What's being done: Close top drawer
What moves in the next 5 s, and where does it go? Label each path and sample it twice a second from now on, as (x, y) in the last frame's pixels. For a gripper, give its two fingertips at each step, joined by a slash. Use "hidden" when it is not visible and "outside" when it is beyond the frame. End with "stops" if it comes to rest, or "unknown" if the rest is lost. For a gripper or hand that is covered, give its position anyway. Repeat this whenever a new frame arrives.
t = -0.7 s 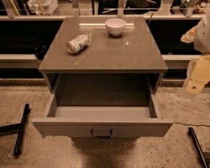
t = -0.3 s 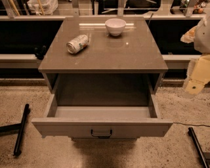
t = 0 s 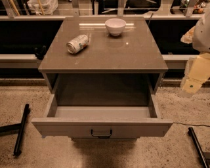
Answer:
gray drawer with black handle: (103, 108) (103, 108) (103, 108) (103, 108) (103, 108) (103, 108) (103, 108) (103, 100) (103, 98) (103, 94) (103, 90)
robot gripper: (185, 96)/(182, 86) (163, 120)/(161, 109) (155, 132)/(154, 123) (154, 139)/(152, 131) (154, 141)/(152, 135) (154, 142)/(151, 137) (152, 145)/(148, 140) (145, 139)/(142, 135) (146, 134)/(143, 130) (147, 129)/(144, 124) (144, 118)/(141, 114)

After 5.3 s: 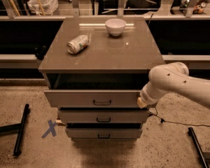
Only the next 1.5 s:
robot gripper: (141, 108)/(138, 103) (136, 99)/(134, 94) (134, 96)/(132, 91) (134, 96)/(132, 91)

